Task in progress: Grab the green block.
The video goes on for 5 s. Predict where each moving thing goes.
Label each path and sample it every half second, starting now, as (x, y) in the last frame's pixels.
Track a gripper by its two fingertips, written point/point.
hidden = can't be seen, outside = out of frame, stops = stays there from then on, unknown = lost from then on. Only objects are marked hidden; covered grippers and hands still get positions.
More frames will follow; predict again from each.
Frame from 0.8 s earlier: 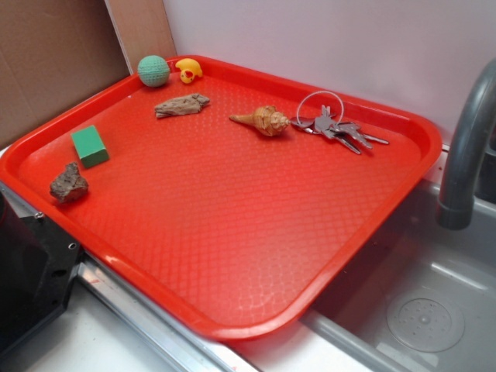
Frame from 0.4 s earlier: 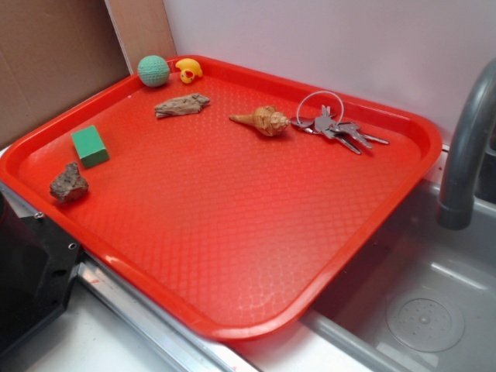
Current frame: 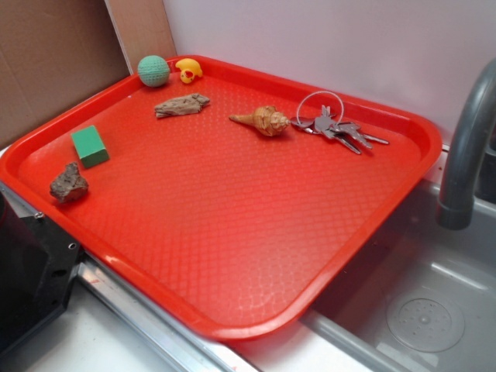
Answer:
robot's right gripper: outside outside outside outside (56, 26)/(115, 24) (24, 86)/(86, 74) (50, 139)/(104, 127) (74, 138)/(129, 125) (43, 99)/(103, 83) (39, 98)/(100, 81) (54, 145)/(108, 124)

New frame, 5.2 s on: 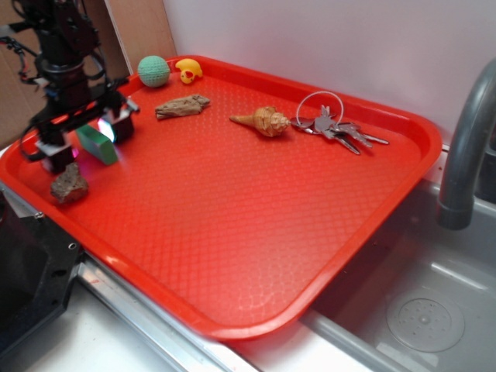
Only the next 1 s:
green block: (96, 144) (101, 141) (77, 126)
robot's right gripper: (68, 162)/(115, 138) (92, 169)/(125, 146) (73, 142)/(100, 132)

